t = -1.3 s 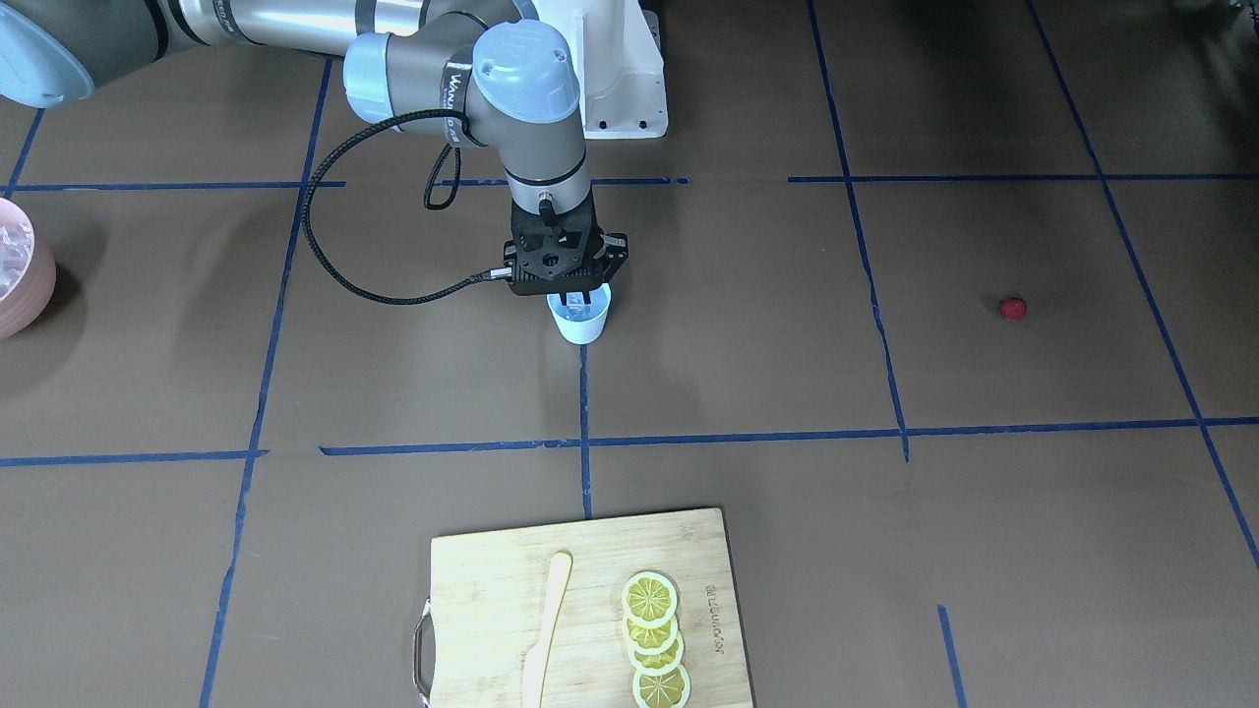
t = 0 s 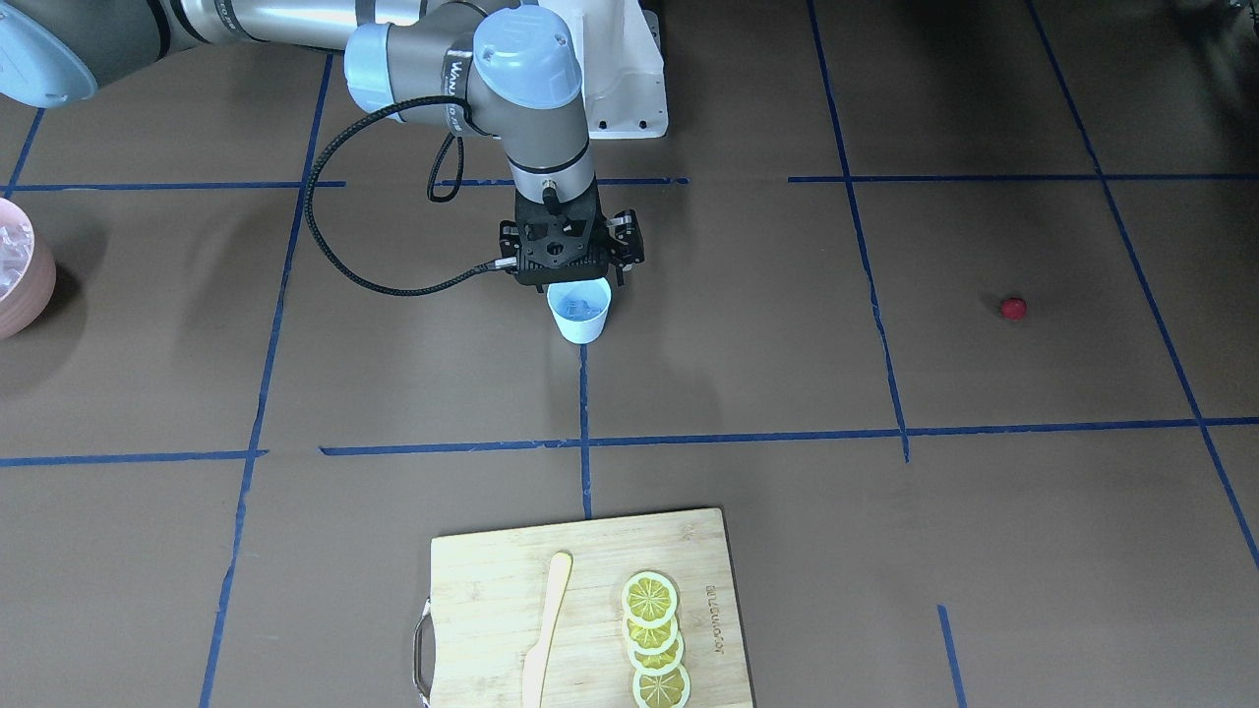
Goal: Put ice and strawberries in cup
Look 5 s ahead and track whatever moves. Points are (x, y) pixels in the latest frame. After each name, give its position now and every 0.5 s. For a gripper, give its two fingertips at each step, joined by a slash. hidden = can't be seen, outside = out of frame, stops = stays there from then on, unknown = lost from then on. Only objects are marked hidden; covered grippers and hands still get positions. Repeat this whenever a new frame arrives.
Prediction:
red strawberry: (1013, 309) (1013, 309) (1013, 309) (1013, 309) (1013, 309) (1013, 309) (1013, 309) (1014, 308) (987, 304) (889, 296) (792, 288)
robot's left gripper: outside (1257, 284)/(1185, 280) (1134, 291)/(1070, 295) (1071, 301)/(1010, 307) (1057, 311)/(998, 316) (1052, 319)/(995, 324) (1048, 321)/(999, 325) (1039, 322)/(1007, 326) (1028, 320)/(1008, 322) (973, 315)/(951, 318) (822, 300)/(799, 306)
robot's right gripper: (618, 284)/(543, 291) (522, 293)/(440, 300) (276, 328)/(185, 343) outside outside outside outside outside outside outside outside

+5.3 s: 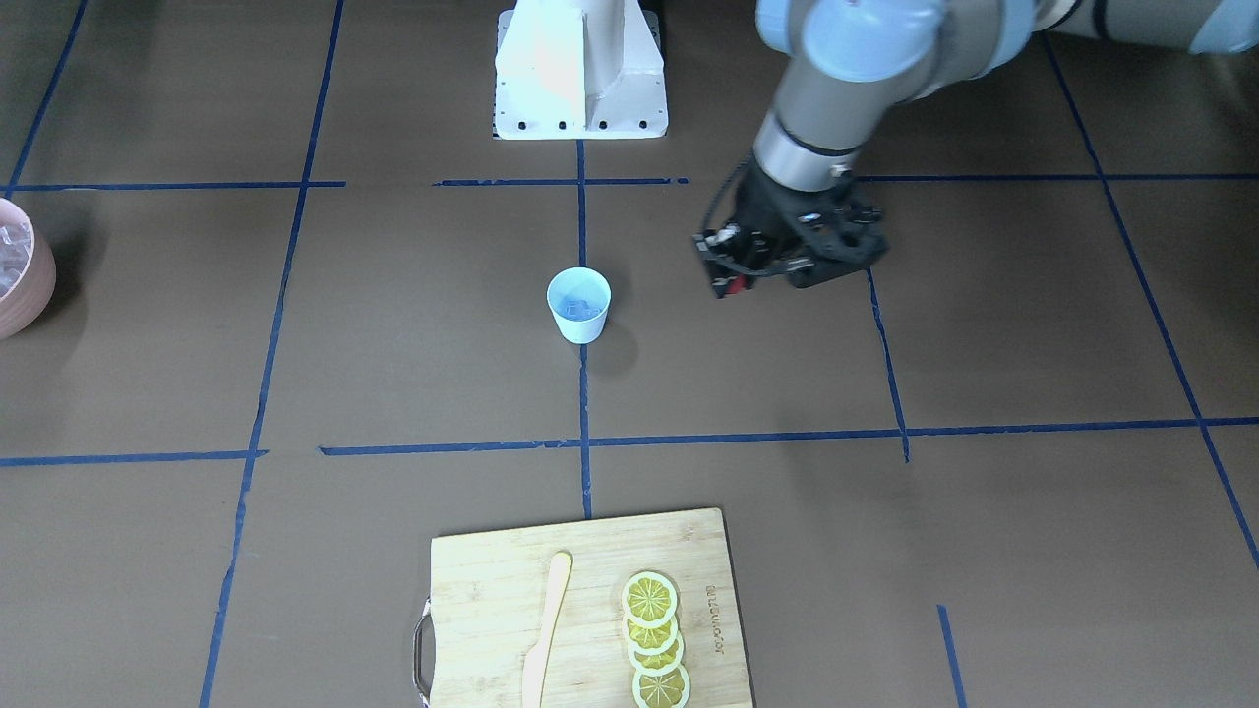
red strawberry: (736, 283) (685, 287) (635, 291) (591, 296) (583, 305) (575, 313) stops
robot's left gripper: (724, 290)/(700, 298) (625, 292)/(601, 299) (612, 304)/(589, 310) (599, 295)/(576, 301) (605, 286)/(562, 299) (628, 280)/(559, 298) (733, 276)/(660, 289) (905, 298)/(825, 303) (1121, 320)/(1032, 313) outside/(1230, 308) outside

